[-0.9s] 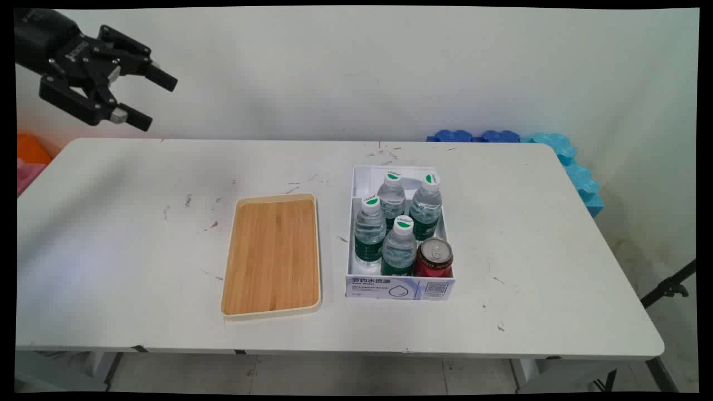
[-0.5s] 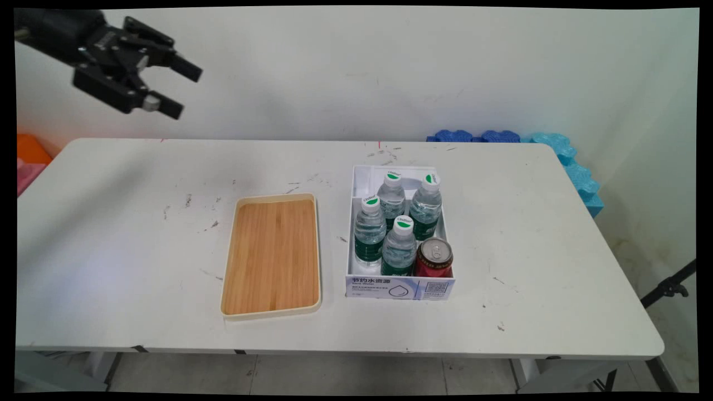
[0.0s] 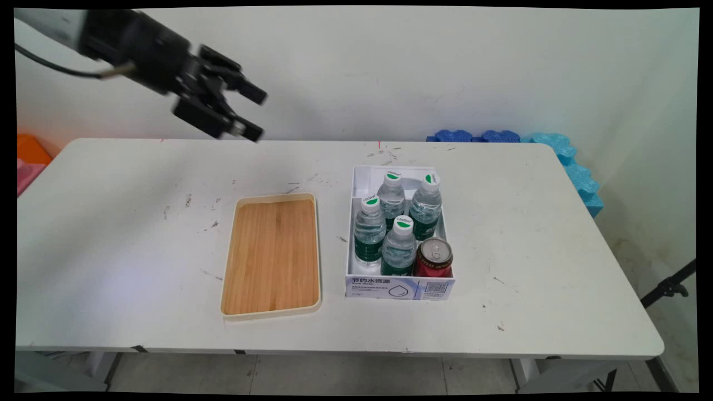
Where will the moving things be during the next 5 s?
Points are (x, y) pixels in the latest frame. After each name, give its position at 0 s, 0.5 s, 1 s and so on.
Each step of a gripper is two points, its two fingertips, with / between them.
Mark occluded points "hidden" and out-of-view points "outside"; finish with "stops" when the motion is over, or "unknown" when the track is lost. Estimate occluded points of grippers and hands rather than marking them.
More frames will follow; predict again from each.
water bottle with green label: (370, 233) (370, 233) (370, 233) (370, 233) (370, 233) (372, 231) (374, 223) (359, 200) (314, 195) (280, 219) (275, 247)
black robot gripper: (260, 136)/(264, 99) (311, 191)/(311, 152) (341, 221)/(339, 183) (361, 234)/(357, 198) (371, 238)/(368, 204) (382, 235)/(377, 211) (382, 224)/(377, 200) (365, 200)/(360, 176) (316, 196)/(313, 169) (278, 222)/(277, 193) (273, 251)/(273, 221)

